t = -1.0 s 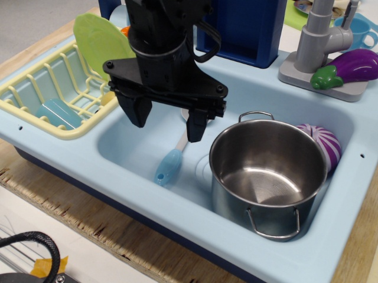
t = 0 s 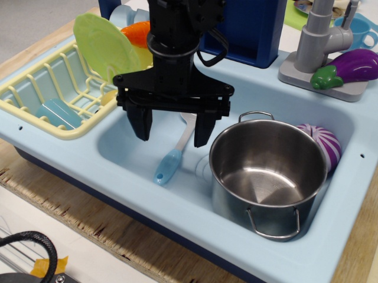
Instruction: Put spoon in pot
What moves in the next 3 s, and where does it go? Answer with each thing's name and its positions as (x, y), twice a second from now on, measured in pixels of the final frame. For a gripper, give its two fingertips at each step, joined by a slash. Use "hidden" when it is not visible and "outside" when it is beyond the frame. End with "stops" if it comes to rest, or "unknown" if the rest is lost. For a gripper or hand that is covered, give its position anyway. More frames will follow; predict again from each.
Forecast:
spoon with blue handle: (182, 140) (182, 140) (182, 140) (182, 141) (180, 144) (169, 108) (183, 85)
black robot gripper: (145, 140)/(199, 146) (139, 152)/(192, 153) (143, 166)/(194, 167) (157, 162)/(198, 163) (168, 163)/(187, 165) (153, 129)/(175, 133) (168, 109)/(194, 111)

